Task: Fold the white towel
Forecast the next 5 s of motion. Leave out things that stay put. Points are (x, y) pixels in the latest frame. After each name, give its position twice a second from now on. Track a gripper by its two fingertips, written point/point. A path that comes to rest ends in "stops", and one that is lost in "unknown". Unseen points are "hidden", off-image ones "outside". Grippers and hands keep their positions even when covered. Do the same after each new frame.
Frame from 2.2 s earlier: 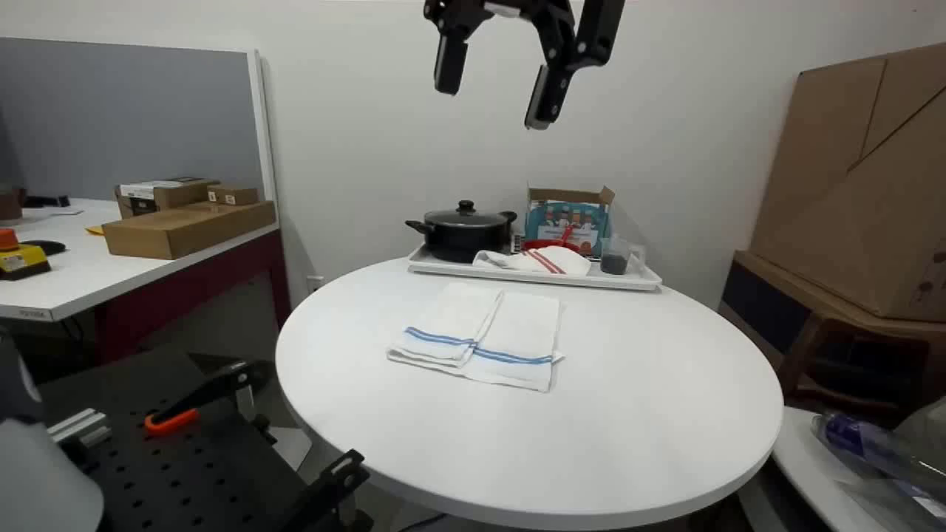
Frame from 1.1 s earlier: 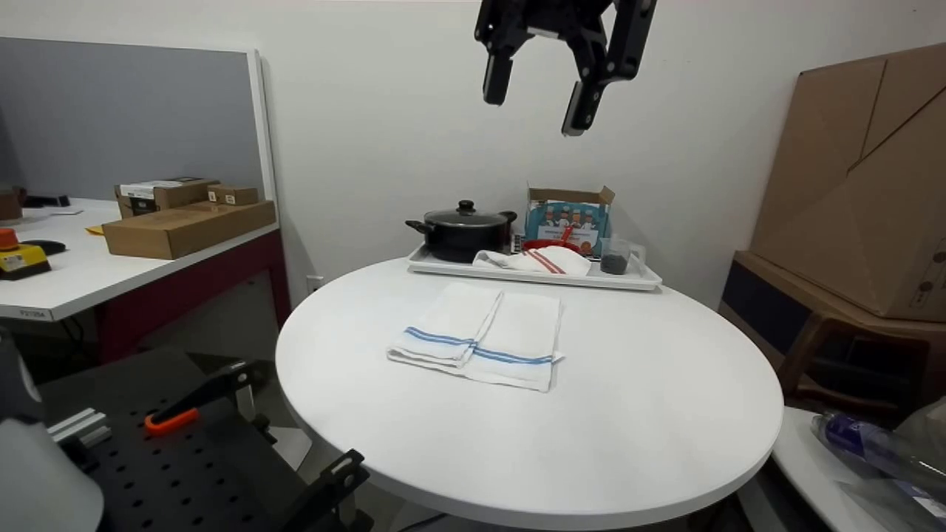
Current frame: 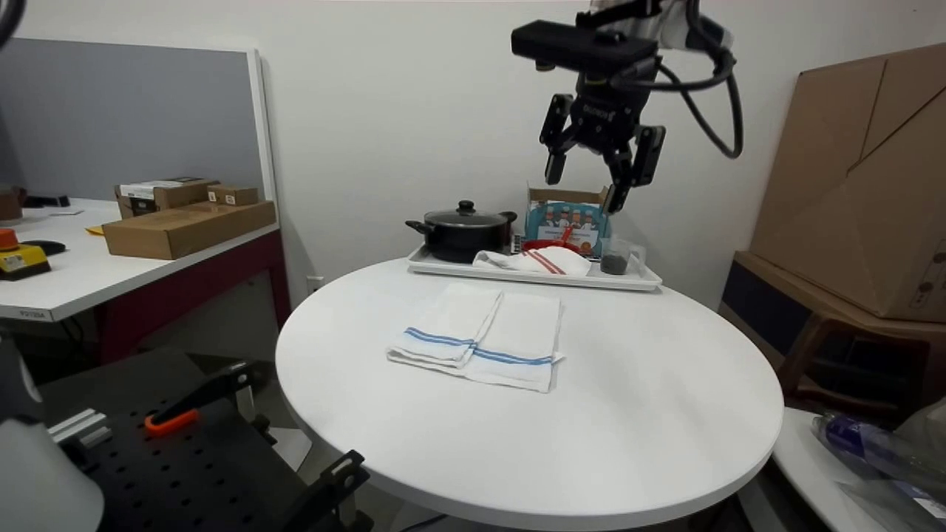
white towel with blue stripes: (480, 338) (480, 338) (480, 338) (480, 338) (480, 338) (480, 338) (480, 338) (481, 339) (485, 340) (495, 341) (511, 346)
gripper: (607, 216)/(555, 188) (599, 278)/(553, 246) (583, 321)/(541, 289) (581, 359)/(538, 326) (581, 380)/(535, 348) (580, 389)/(535, 359) (576, 390)/(535, 363) (562, 397)/(529, 377) (548, 386)/(540, 382) (566, 374)/(559, 369) (602, 349)/(595, 344)

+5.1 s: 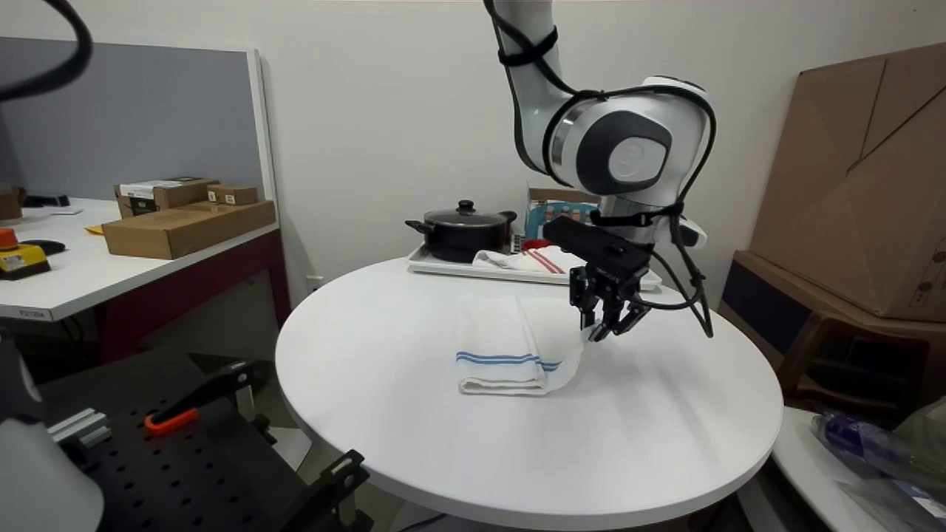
white towel with blue stripes: (516, 347) (499, 340) (470, 341) (427, 359) stops
gripper: (594, 343)/(587, 338) (517, 307)/(511, 302) (445, 306)/(438, 301) (397, 378)/(381, 371) (418, 385)/(366, 371) (456, 382)/(389, 384) (448, 385)/(385, 392) (434, 388)/(369, 400) (420, 379)/(356, 394) (411, 379)/(348, 395) (420, 374)/(361, 394)

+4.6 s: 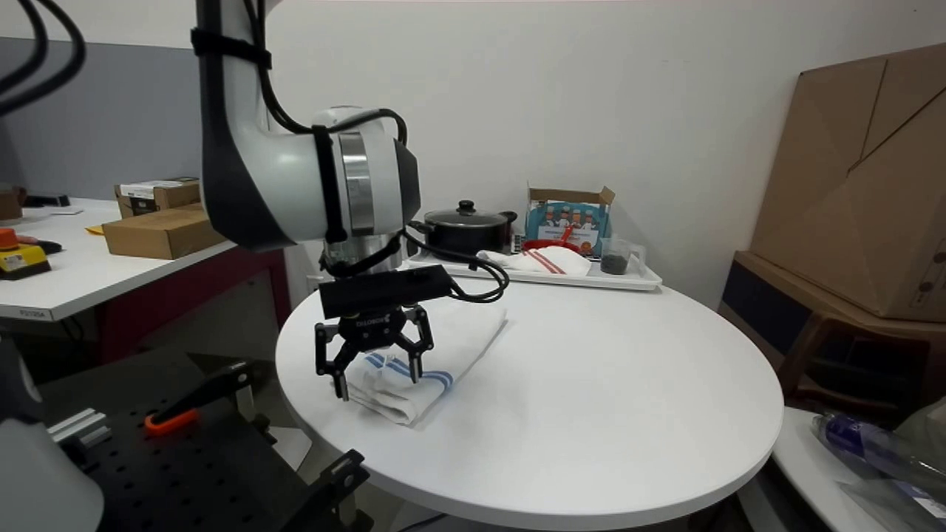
white towel with blue stripes: (423, 364) (423, 364) (423, 364) (424, 365) (422, 358) (420, 350) (415, 340) (399, 320) (418, 305) (460, 318) (480, 332)
gripper: (412, 379)/(349, 396) (422, 373)/(364, 393) (419, 389)/(361, 410) (407, 400)/(373, 412) (386, 418)/(382, 419) (389, 375)/(382, 375) (374, 324)/(368, 325) (372, 287)/(365, 288) (415, 253)/(409, 253) (495, 262)/(490, 261) (489, 300)/(483, 298)

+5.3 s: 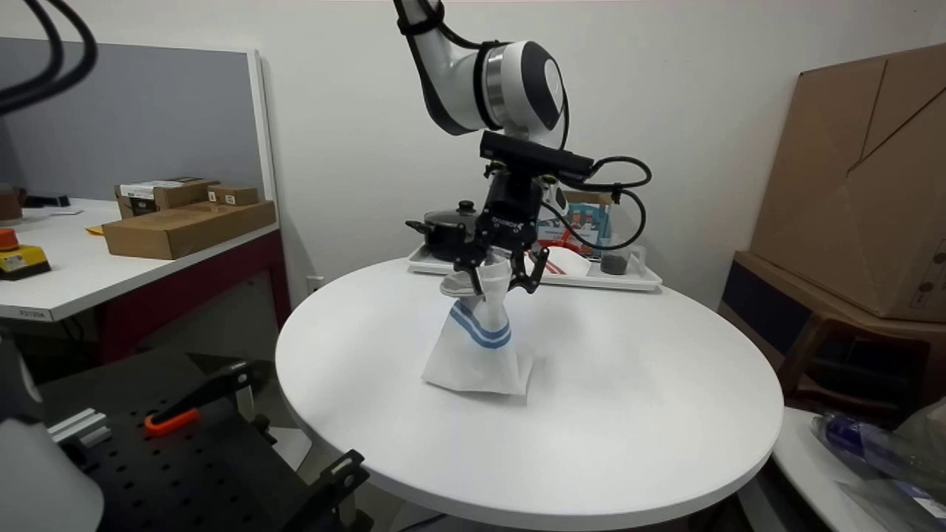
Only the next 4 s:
white towel with blue stripes: (479, 340) (489, 351) (506, 362) (511, 366) (505, 364) (506, 372) (512, 385) (517, 396) (517, 396)
gripper: (491, 307)/(485, 305) (510, 325)/(505, 323) (551, 354)/(545, 352) (558, 330)/(555, 329) (535, 318)/(531, 315) (527, 329)/(511, 317) (508, 316)/(485, 307) (502, 284)/(457, 270) (519, 248)/(455, 222)

